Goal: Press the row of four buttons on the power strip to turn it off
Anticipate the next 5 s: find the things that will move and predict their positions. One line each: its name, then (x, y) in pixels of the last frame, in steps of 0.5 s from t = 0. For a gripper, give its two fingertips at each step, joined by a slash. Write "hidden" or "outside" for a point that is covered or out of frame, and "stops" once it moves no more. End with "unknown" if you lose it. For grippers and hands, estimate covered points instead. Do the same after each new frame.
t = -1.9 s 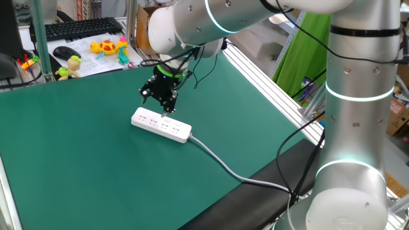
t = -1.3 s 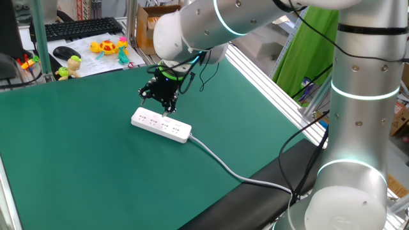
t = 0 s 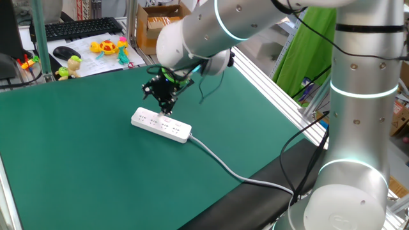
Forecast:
gripper: (144, 99)/(158, 114) (141, 93)/(154, 109) (143, 94)/(152, 106) (143, 91)/(152, 105) (144, 88)/(154, 106) (146, 90)/(155, 110) (146, 91)/(154, 111) (146, 92)/(154, 112) (145, 93)/(153, 113) stops

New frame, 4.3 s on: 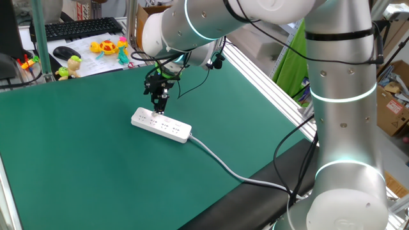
gripper: (145, 93)/(153, 114) (146, 95)/(154, 116) (146, 95)/(154, 115) (146, 94)/(155, 115) (146, 96)/(155, 117) (145, 96)/(154, 116) (141, 91)/(150, 111) (138, 89)/(147, 109) (137, 90)/(145, 110) stops

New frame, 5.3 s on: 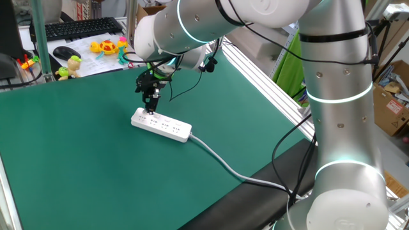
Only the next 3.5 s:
gripper: (136, 91)/(144, 112) (135, 90)/(143, 111) (135, 91)/(143, 112) (136, 92)/(143, 113) (135, 92)/(144, 112) (136, 90)/(149, 110) (133, 90)/(154, 106) (136, 94)/(158, 100)

